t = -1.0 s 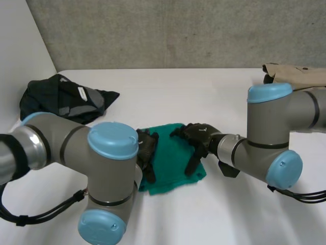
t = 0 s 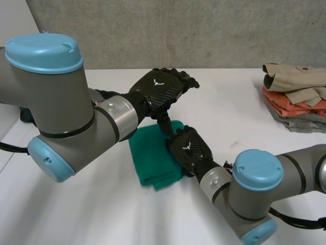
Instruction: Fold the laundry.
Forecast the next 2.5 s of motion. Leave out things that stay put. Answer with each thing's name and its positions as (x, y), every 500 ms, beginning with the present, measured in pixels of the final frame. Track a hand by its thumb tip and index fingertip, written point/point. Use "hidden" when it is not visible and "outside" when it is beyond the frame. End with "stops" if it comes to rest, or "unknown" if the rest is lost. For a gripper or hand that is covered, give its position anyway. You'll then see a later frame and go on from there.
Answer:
green cloth: (162, 154) (160, 149) (162, 149) (178, 109) (213, 76) (301, 72)
left black-gloved robot hand: (170, 136)/(198, 86) (166, 137)/(193, 87) (162, 141)/(188, 92) (153, 126)/(178, 76) (146, 114)/(171, 64) (151, 116)/(178, 65)
right black-gloved robot hand: (182, 170)/(167, 141) (179, 165)/(164, 140) (178, 169)/(160, 144) (193, 120)/(179, 94) (227, 80)/(219, 56) (318, 83)/(316, 62)

